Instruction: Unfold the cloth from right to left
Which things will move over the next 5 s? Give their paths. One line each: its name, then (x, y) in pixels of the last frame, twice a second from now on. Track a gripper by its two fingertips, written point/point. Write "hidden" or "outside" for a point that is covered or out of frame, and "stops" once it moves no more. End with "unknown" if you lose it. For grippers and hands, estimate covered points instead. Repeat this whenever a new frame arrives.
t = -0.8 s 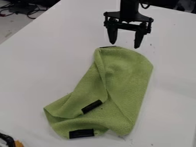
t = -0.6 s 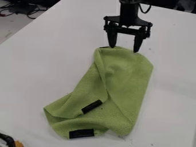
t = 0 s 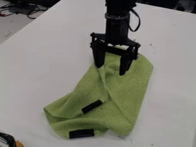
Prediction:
green cloth with black tape: (105, 93) (105, 93) (105, 93) (105, 93) (105, 94) (106, 94) (104, 94) (102, 94) (96, 92) (92, 90) (90, 91)
black robot gripper: (99, 68)/(122, 75) (82, 87)/(103, 98) (83, 94)/(103, 106) (83, 101)/(102, 114) (85, 107)/(100, 118) (89, 111)/(95, 114) (81, 100)/(84, 102) (69, 86)/(73, 88) (54, 79)/(57, 81) (46, 78)/(50, 80) (37, 77)/(47, 80)

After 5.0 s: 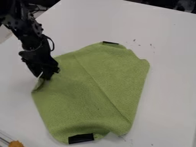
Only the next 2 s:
black robot gripper: (37, 77)/(47, 80) (32, 67)/(48, 75) (35, 66)/(55, 74) (42, 64)/(65, 70) (51, 56)/(73, 62)

